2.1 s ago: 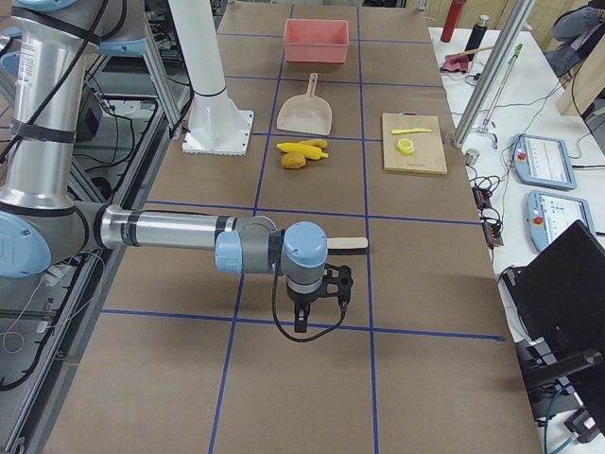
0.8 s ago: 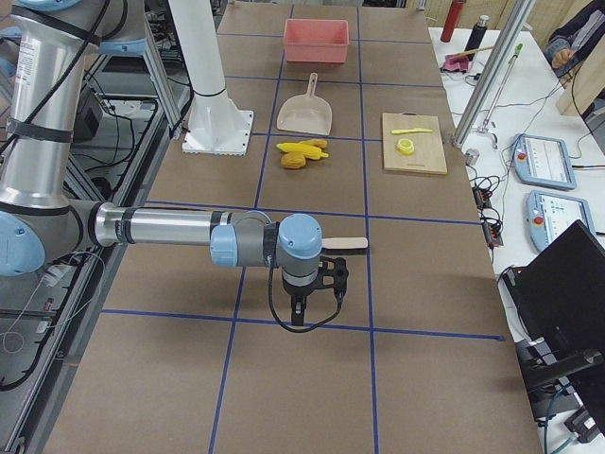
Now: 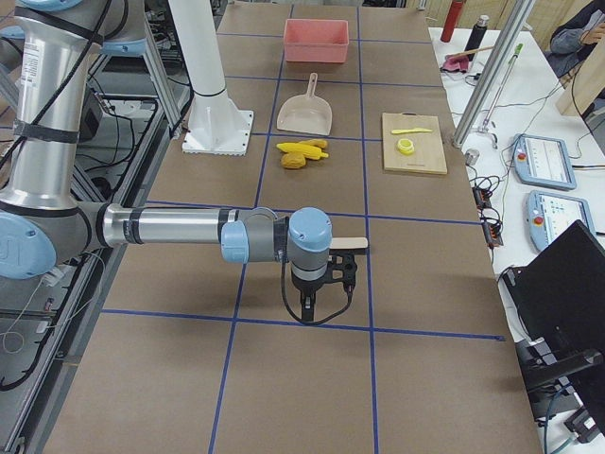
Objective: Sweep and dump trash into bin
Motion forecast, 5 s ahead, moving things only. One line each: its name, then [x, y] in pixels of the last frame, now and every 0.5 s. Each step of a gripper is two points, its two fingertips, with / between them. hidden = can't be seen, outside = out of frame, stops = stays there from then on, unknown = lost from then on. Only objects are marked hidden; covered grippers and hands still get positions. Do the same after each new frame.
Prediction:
beige hand brush with black bristles: [330, 244] [330, 244] [330, 244] [330, 244] [330, 244] [330, 243] [334, 238] [339, 232] [343, 223] [344, 207] [346, 192]
robot's left gripper: outside/[348, 3] outside/[348, 2] outside/[349, 1] outside outside [353, 17]/[342, 25] [347, 46]/[330, 52] [331, 68]/[311, 70] [331, 73]/[311, 74] [329, 82]/[310, 83] [326, 85]/[307, 85]
robot's right gripper: [308, 283]/[308, 315] [326, 257]/[327, 287] [327, 229]/[325, 254] [313, 224]/[312, 247] [307, 230]/[305, 252] [304, 235]/[302, 249] [302, 237]/[302, 243] [308, 230]/[307, 236] [314, 219]/[314, 226] [317, 210]/[317, 217] [319, 189]/[320, 196]

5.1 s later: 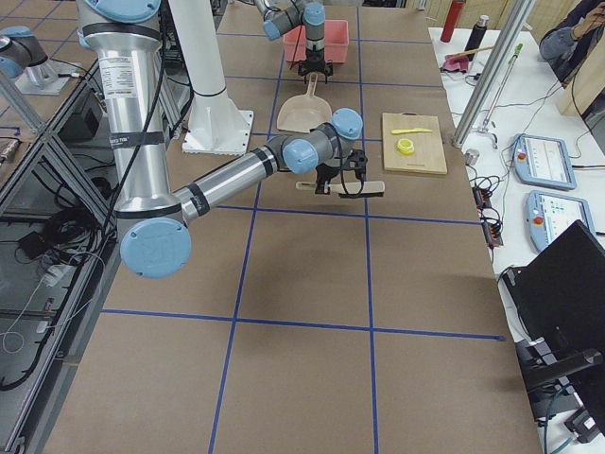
beige hand brush with black bristles: [346, 188] [330, 177] [315, 167] [302, 165] [289, 164] [284, 164] [278, 164] [274, 162] [276, 159] [278, 155] [282, 148]
round brown toy potato: hidden hidden hidden hidden [293, 161] [294, 160] [295, 158] [295, 157] [294, 153] [294, 148] [295, 140]
robot's left gripper: [326, 85]/[307, 85] [325, 89]/[306, 88] [323, 92]/[307, 92] [316, 92]/[309, 92] [315, 94]/[308, 93] [315, 99]/[308, 98] [315, 99]/[308, 98] [314, 97]/[307, 96] [311, 100]/[304, 99] stops
robot's right gripper: [318, 186]/[318, 193] [308, 175]/[308, 182] [290, 163]/[290, 169] [277, 160]/[277, 167] [266, 155]/[265, 162] [260, 154]/[259, 160] [254, 155]/[253, 161] [251, 154]/[250, 160] [253, 151]/[252, 156] [254, 148]/[253, 154] [260, 141]/[259, 147]

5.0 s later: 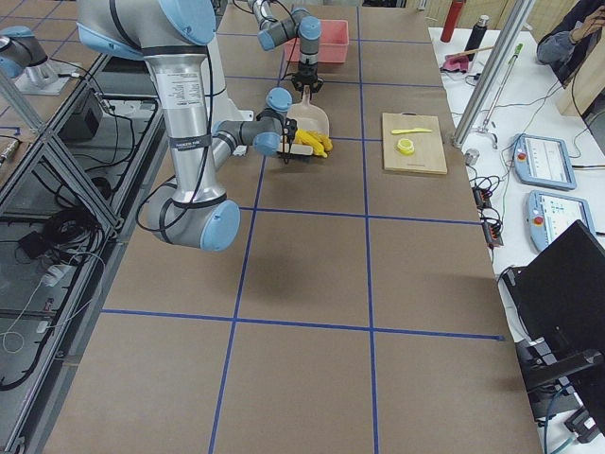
beige hand brush with black bristles: [282, 149] [282, 137] [282, 127] [283, 124] [283, 122] [294, 127] [306, 133] [313, 137] [311, 136] stops
yellow toy corn cob: [308, 142] [311, 136] stops
round brown toy potato: [295, 141] [296, 131] [298, 122] [297, 122] [296, 122] [292, 123] [288, 123] [287, 124] [291, 125] stops
tan toy ginger root: [320, 140] [321, 134] [323, 129] [322, 129] [322, 129] [320, 128] [319, 127] [318, 125] stops
robot's right gripper: [260, 142]/[259, 147] [262, 128]/[261, 134] [262, 119]/[261, 124] [262, 116]/[260, 121] [262, 114]/[260, 119] [269, 120]/[268, 125] [286, 131]/[287, 137] [292, 147]/[294, 151] [297, 152]/[300, 156] [288, 141]/[291, 145] [280, 137]/[282, 141]

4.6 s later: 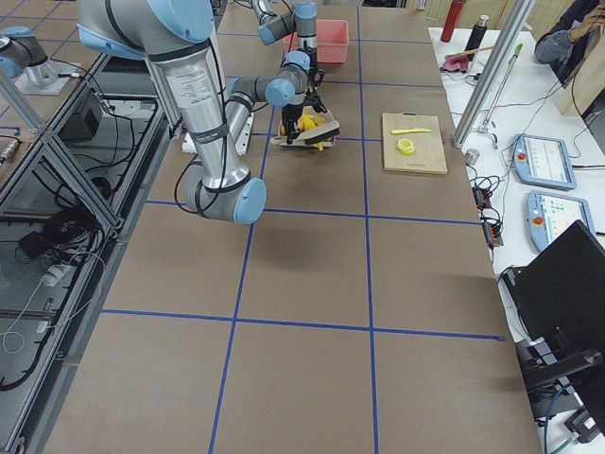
beige hand brush with black bristles: [309, 135] [306, 135] [304, 135] [302, 136] [303, 142] [308, 147] [315, 152] [322, 157] [326, 170] [328, 190] [330, 210]
beige dustpan: [306, 121] [308, 121] [310, 120] [312, 119] [315, 117] [316, 115] [318, 115] [319, 115] stops
yellow toy corn cob: [312, 132] [311, 132] [309, 132] [309, 132] [312, 130] [326, 140] [349, 159] [372, 178] [386, 187] [392, 187] [398, 187]
tan toy ginger root: [317, 121] [317, 121] [317, 122] [319, 122] [324, 124] [327, 125] [329, 125] [331, 126] hidden hidden hidden
robot's right gripper: [287, 140]/[289, 144] [279, 137]/[281, 141] [278, 135]/[280, 139] [278, 139]/[280, 143] [279, 146]/[281, 149] [278, 154]/[280, 157] [276, 148]/[279, 151] [285, 157]/[288, 160] [315, 178]/[317, 182] [315, 185]/[316, 190] [303, 205]/[302, 211]

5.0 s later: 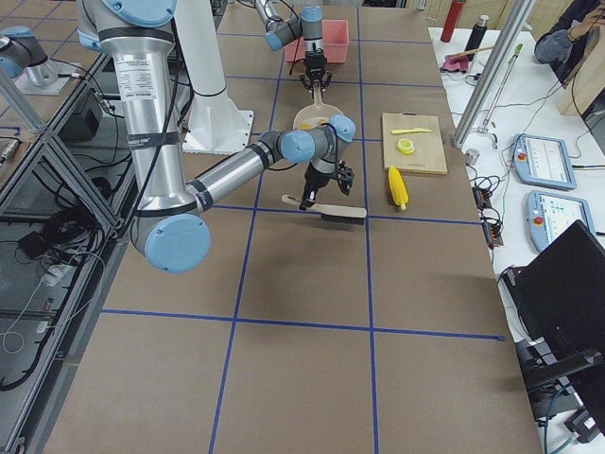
beige hand brush with black bristles: [330, 210] [333, 213] [336, 216] [338, 214] [340, 212] [359, 212] [382, 213] [396, 211] [395, 205] [387, 197] [375, 189]
beige dustpan: [320, 119] [326, 121] [332, 123] [336, 122] [340, 122] [346, 116] [352, 109] [355, 103] [355, 99] [356, 104] [357, 113]
yellow toy corn cob: [398, 187] [398, 187] [398, 187] [398, 187] [398, 187] [398, 187] [398, 187] [398, 187] [397, 186] [393, 183] [388, 178]
round brown toy potato: [304, 130] [311, 133] [317, 137] [320, 137] [324, 136] [328, 128] [333, 119] [337, 111] [337, 104] [339, 108] [342, 117]
tan toy ginger root: hidden hidden [343, 131] [347, 131] [351, 131] [357, 122] [363, 113] [366, 105] [365, 101] hidden hidden
robot's left gripper: [322, 100]/[314, 100] [325, 102]/[318, 103] [328, 102]/[320, 103] [330, 102]/[323, 104] [331, 103]/[324, 105] [334, 102]/[327, 104] [339, 99]/[331, 102] [343, 93]/[336, 95] [342, 92]/[334, 94] [342, 98]/[335, 101] [342, 104]/[335, 106]
robot's right gripper: [303, 204]/[302, 210] [308, 211]/[308, 217] [308, 213]/[308, 219] [308, 215]/[308, 221] [312, 211]/[312, 217] [332, 211]/[334, 217] [362, 217]/[365, 223] [374, 216]/[377, 221] [371, 211]/[375, 216] [364, 202]/[367, 207] [349, 192]/[352, 197]

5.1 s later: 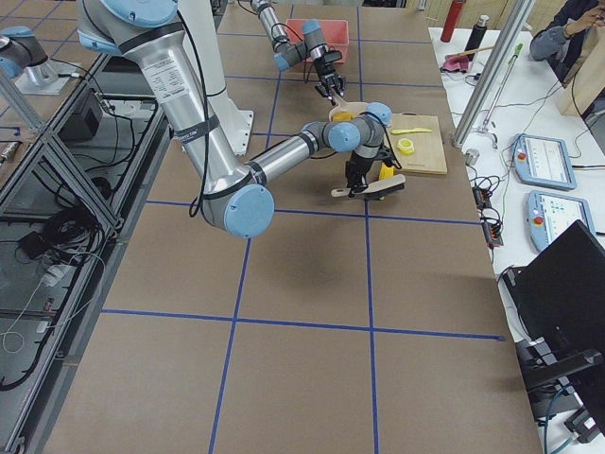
beige hand brush with black bristles: [372, 187] [371, 186] [364, 180] [358, 173] [351, 166] [354, 168] [359, 181] [359, 183] [357, 177] [358, 173] [361, 173]
beige dustpan: [357, 115] [357, 120] [358, 125] [358, 130] [358, 135] [352, 140] [349, 143] [349, 142] [348, 140] [349, 136] [351, 133]
yellow toy corn cob: [387, 177] [385, 176] [381, 173] [377, 171] [373, 168] [372, 166] stops
round brown toy potato: [342, 119] [340, 123] hidden hidden hidden [333, 143] hidden hidden hidden hidden hidden
robot's left gripper: [342, 105]/[335, 107] [340, 108]/[334, 110] [341, 112]/[335, 115] [342, 116]/[336, 119] [343, 117]/[336, 119] [336, 121]/[329, 124] [332, 123]/[325, 125] [331, 120]/[324, 122] [328, 121]/[322, 123] [327, 117]/[321, 120] [328, 111]/[322, 114]
robot's right gripper: [348, 192]/[351, 197] [346, 190]/[348, 195] [343, 187]/[346, 192] [335, 177]/[336, 182] [325, 165]/[326, 171] [327, 164]/[328, 169] [335, 184]/[336, 189] [333, 187]/[335, 193] [329, 178]/[330, 184] [331, 170]/[332, 176] [335, 169]/[336, 176]

